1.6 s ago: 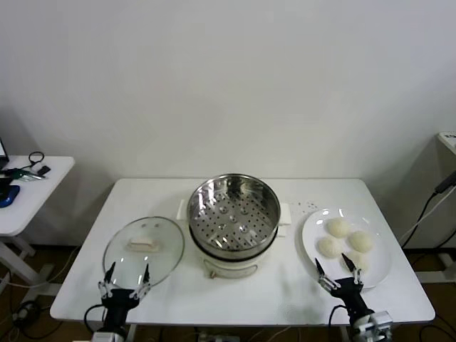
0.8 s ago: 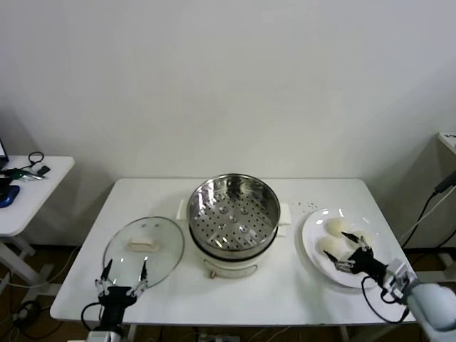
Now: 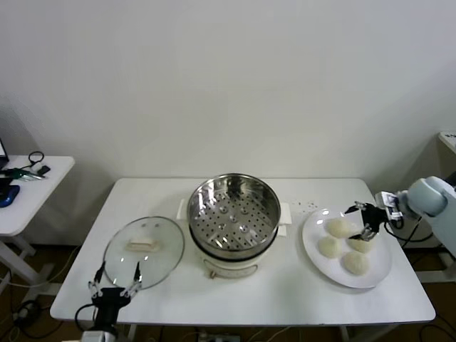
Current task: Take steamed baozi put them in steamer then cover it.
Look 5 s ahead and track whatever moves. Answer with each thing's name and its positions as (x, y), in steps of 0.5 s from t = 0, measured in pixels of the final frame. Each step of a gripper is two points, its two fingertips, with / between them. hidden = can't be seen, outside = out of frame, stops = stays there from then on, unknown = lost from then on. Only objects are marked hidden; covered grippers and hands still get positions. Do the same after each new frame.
white baozi: (338, 227) (338, 227) (338, 226) (337, 222) (336, 218) (329, 208) (298, 170) (254, 175) (233, 190) (232, 199) (233, 199)
robot's left gripper: (104, 261)/(137, 261) (101, 262)/(134, 262) (101, 263)/(134, 262) (100, 264)/(133, 263) (101, 265)/(134, 265) (100, 268)/(134, 268) (100, 272)/(134, 272) (100, 272)/(134, 272) (97, 277)/(131, 277) stops
robot's right gripper: (349, 215)/(354, 240) (344, 215)/(353, 238) (339, 218)/(347, 239) (337, 219)/(346, 240) (336, 217)/(345, 236) (320, 191)/(330, 209) (280, 163)/(297, 178) (235, 176)/(258, 182) (225, 193)/(247, 195) (222, 199)/(246, 200) (226, 191)/(251, 194)

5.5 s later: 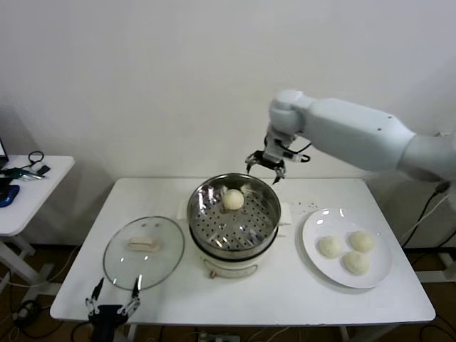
white baozi: (330, 247) (330, 247) (330, 247) (330, 247) (330, 247) (330, 237) (316, 200) (271, 174) (229, 186) (216, 207) (215, 218)
robot's right gripper: (257, 171)/(281, 186) (310, 183)/(321, 207) (332, 219)/(340, 242) (333, 235)/(340, 258) (330, 238)/(336, 260) (330, 232)/(336, 252) (315, 185)/(319, 204) (264, 160)/(267, 180) (220, 181)/(225, 202) (216, 201)/(221, 222) (215, 208)/(219, 231)

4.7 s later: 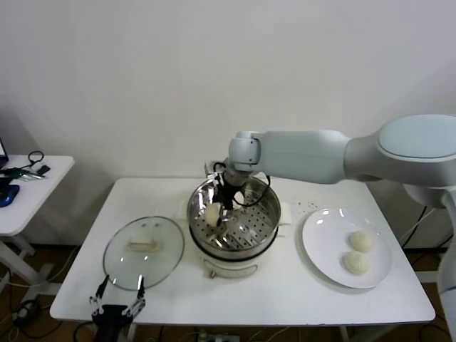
white baozi: (356, 263) (356, 263) (356, 263) (356, 263) (356, 263) (356, 263) (355, 263) (355, 262) (347, 247) (327, 226) (296, 228)
robot's left gripper: (108, 275)/(142, 277) (108, 276)/(142, 277) (109, 276)/(143, 277) (111, 274)/(144, 275) (115, 271)/(149, 272) (115, 270)/(149, 272) (116, 269)/(149, 271) (118, 269)/(151, 271) (117, 270)/(150, 272) stops
robot's right gripper: (217, 207)/(221, 227) (215, 208)/(219, 232) (239, 195)/(245, 218) (300, 196)/(309, 220) (343, 222)/(354, 247) (356, 244)/(367, 270) (353, 250)/(364, 275) (352, 253)/(362, 274) (346, 246)/(357, 266) (319, 204)/(335, 221) (271, 179)/(293, 190)

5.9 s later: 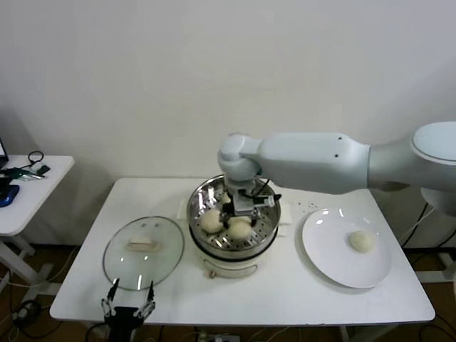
white baozi: (361, 242) (361, 242) (361, 242) (361, 242) (361, 242) (361, 242) (361, 242) (361, 242) (350, 223) (338, 204) (306, 178)
robot's right gripper: (230, 230)/(255, 229) (228, 240)/(256, 237) (231, 224)/(260, 224) (263, 186)/(284, 204) (323, 194)/(333, 218) (359, 220)/(367, 244) (367, 231)/(375, 255) (361, 232)/(368, 255) (362, 233)/(368, 251) (347, 209)/(351, 228) (305, 165)/(308, 183)

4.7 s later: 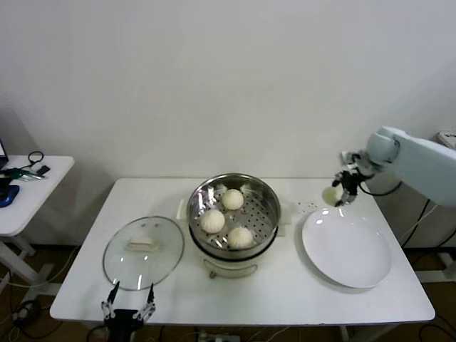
white baozi: (333, 196) (288, 173) (260, 184) (254, 204) (257, 212) stops
robot's left gripper: (118, 281)/(151, 282) (124, 278)/(157, 280) (129, 273)/(161, 276) (128, 273)/(159, 276) (128, 273)/(159, 276) (127, 274)/(159, 276) (126, 274)/(158, 276) (118, 267)/(151, 269) (116, 262)/(149, 264) (111, 253)/(145, 257) (109, 243)/(139, 254)
robot's right gripper: (333, 188)/(336, 206) (287, 159)/(290, 178) (260, 177)/(262, 196) (258, 197)/(262, 216) (261, 204)/(266, 224) (261, 200)/(266, 224) (261, 191)/(265, 214) (269, 171)/(269, 196) (277, 157)/(266, 181) (307, 152)/(286, 168) (348, 183)/(323, 190)

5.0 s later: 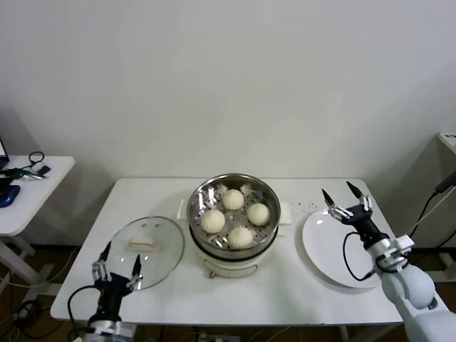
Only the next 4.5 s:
glass lid with white handle: (144, 253) (144, 253) (144, 253) (144, 253) (144, 253) (142, 252) (133, 250) (113, 242) (117, 226) (145, 211)
robot's left gripper: (109, 243)/(139, 254) (132, 236)/(145, 254) (138, 229)/(143, 247) (140, 224)/(143, 241) (143, 220)/(146, 235) (145, 225)/(146, 231) (138, 225)/(139, 227) (111, 216)/(112, 218) (102, 195)/(104, 197) (141, 180)/(142, 182)
robot's right gripper: (348, 183)/(323, 190) (360, 209)/(335, 213) (364, 218)/(338, 222) (361, 219)/(335, 224) (359, 220)/(334, 226) (358, 222)/(333, 228) (360, 222)/(335, 229) (364, 218)/(339, 225) (358, 211)/(334, 218) (352, 211)/(329, 219)

